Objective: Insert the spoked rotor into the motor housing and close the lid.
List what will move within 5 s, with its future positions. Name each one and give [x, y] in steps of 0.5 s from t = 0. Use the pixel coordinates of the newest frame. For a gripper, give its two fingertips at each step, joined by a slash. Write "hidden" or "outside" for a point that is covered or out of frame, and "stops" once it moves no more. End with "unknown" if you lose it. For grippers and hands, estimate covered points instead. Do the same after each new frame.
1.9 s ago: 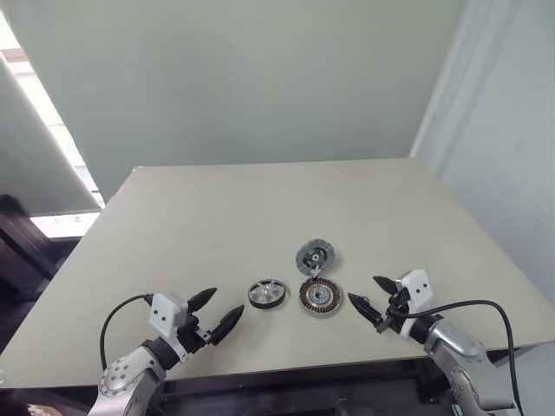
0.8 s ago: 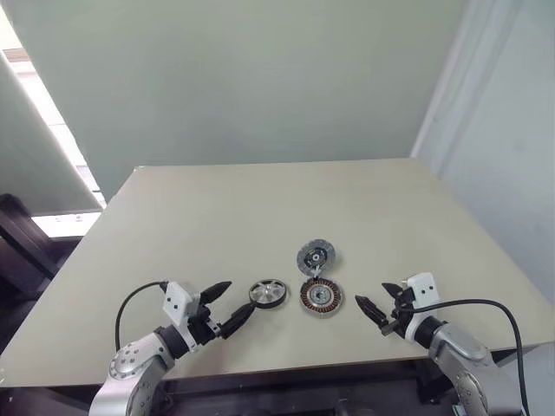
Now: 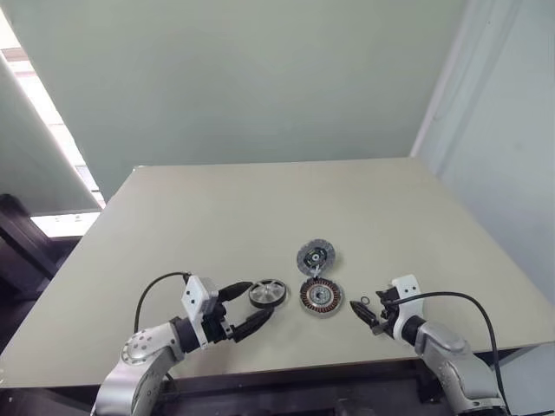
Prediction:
small dark ring washer: [365, 300] [365, 300] [364, 298] [358, 288] [352, 278] [350, 276] [350, 276] [350, 276] hidden hidden hidden
left gripper: [252, 283]/[274, 308] [256, 284]/[275, 309] [259, 284]/[276, 310] [258, 283]/[277, 309] [258, 283]/[277, 308] [258, 282]/[278, 307] [258, 283]/[278, 309] [258, 283]/[279, 309] [261, 281]/[281, 307] [264, 283]/[283, 311] [266, 286]/[284, 315]
right gripper: [349, 301]/[376, 291] [349, 302]/[375, 292] [350, 301]/[374, 292] [350, 296]/[372, 288] [351, 290]/[371, 283] [345, 279]/[365, 273] [346, 279]/[358, 273] [346, 278]/[353, 273] [347, 263]/[353, 259] [332, 274]/[337, 270] [316, 290]/[320, 286]

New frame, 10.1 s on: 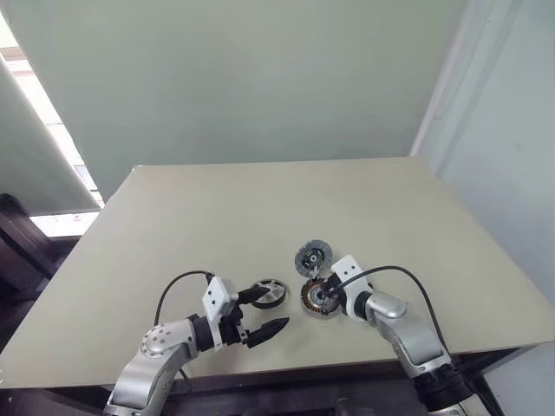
spoked rotor: [267, 294] [267, 294] [267, 294] [267, 294] [267, 294] [267, 294] [269, 293] [272, 291] [276, 288] [272, 291] [314, 296]
left gripper: [270, 289]/[289, 318] [270, 289]/[290, 318] [270, 289]/[290, 318] [271, 288]/[290, 316] [269, 288]/[289, 316] [242, 294]/[265, 309] [265, 299]/[273, 302] [275, 292]/[277, 295] [277, 283]/[277, 289] [272, 286]/[271, 293] [312, 293]/[310, 299]
right gripper: [321, 291]/[324, 288] [315, 296]/[319, 292] [316, 278]/[320, 274] [318, 294]/[323, 289] [310, 290]/[330, 279] [319, 297]/[341, 285] [316, 309]/[337, 283] [318, 311]/[338, 283] [323, 310]/[342, 283] [341, 304]/[342, 288] [353, 305]/[349, 297]

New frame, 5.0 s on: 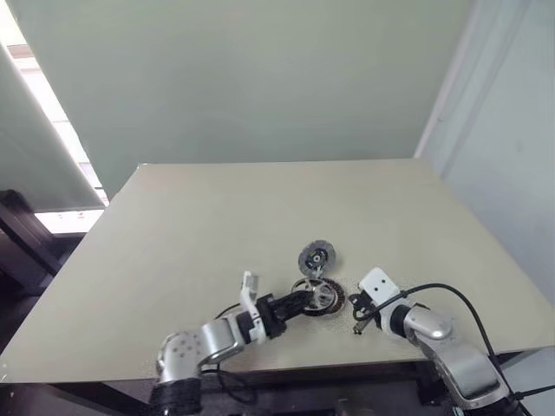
spoked rotor: [314, 296] [321, 293] [324, 291] [326, 291] [325, 296] stops
round grey motor lid: [317, 258] [317, 258] [317, 258] [317, 258] [321, 259] [331, 261] stops
left gripper: [312, 293]/[310, 299] [322, 289]/[319, 295] [325, 287]/[322, 293] [328, 285]/[326, 291] [322, 278]/[326, 282] [296, 267]/[306, 270] [259, 263]/[281, 268] [261, 272]/[280, 285] [271, 283]/[282, 288] [280, 290]/[286, 292] [282, 293]/[287, 295]
right gripper: [353, 305]/[349, 297] [362, 309]/[359, 302] [363, 310]/[361, 302] [363, 310]/[360, 302] [361, 307]/[359, 300] [357, 303]/[356, 296] [338, 291]/[343, 288] [325, 298]/[330, 293] [333, 291]/[339, 287] [334, 292]/[344, 280] [335, 315]/[341, 289]

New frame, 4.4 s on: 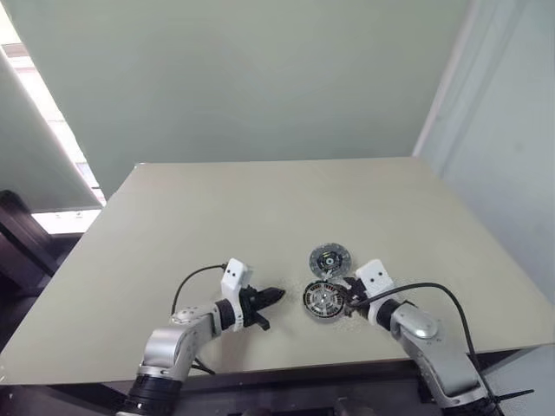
spoked rotor: [325, 299] [325, 299] [325, 299] [325, 299] [329, 298] [322, 296] [322, 297] [321, 297] [321, 297] [313, 296] [311, 297]
motor housing with copper coils: [325, 302] [325, 302] [325, 302] [325, 302] [330, 300] [323, 298] [323, 299] [322, 300] [322, 300] [314, 298] [312, 299]
round grey motor lid: [331, 261] [331, 261] [331, 261] [331, 261] [349, 268] [346, 267] [353, 274] [351, 275] [351, 275] [329, 265] [337, 271]
left gripper: [280, 289]/[285, 291] [282, 293]/[286, 294] [283, 296]/[288, 297] [284, 297]/[288, 298] [283, 297]/[287, 298] [284, 303]/[288, 304] [277, 310]/[281, 312] [270, 312]/[275, 313] stops
right gripper: [334, 287]/[344, 278] [335, 310]/[342, 288] [335, 334]/[339, 297] [335, 334]/[335, 302] [337, 326]/[342, 297] [321, 319]/[334, 289] [317, 319]/[333, 288] [323, 322]/[334, 293] [322, 323]/[330, 294] [316, 322]/[326, 292] [310, 322]/[323, 291]

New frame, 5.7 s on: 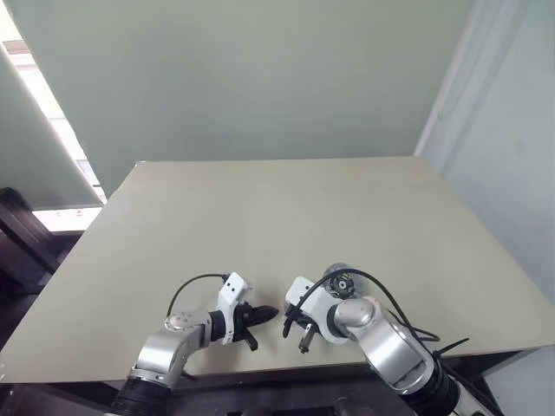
round grey motor lid: [343, 283] [334, 280] [337, 280] hidden [337, 281] [326, 284] [310, 297] stops
left gripper: [275, 309]/[279, 311] [274, 311]/[278, 313] [272, 312]/[277, 314] [264, 314]/[268, 315] [264, 313]/[268, 314] [266, 308]/[271, 310] stops
right gripper: [298, 322]/[317, 288] [297, 320]/[317, 289] [297, 321]/[317, 289] [304, 317]/[311, 286] [366, 254]/[371, 242] [334, 287]/[339, 278] [305, 294]/[318, 278] [296, 284]/[317, 267] [306, 289]/[323, 262] [308, 310]/[317, 278] [304, 308]/[313, 277]

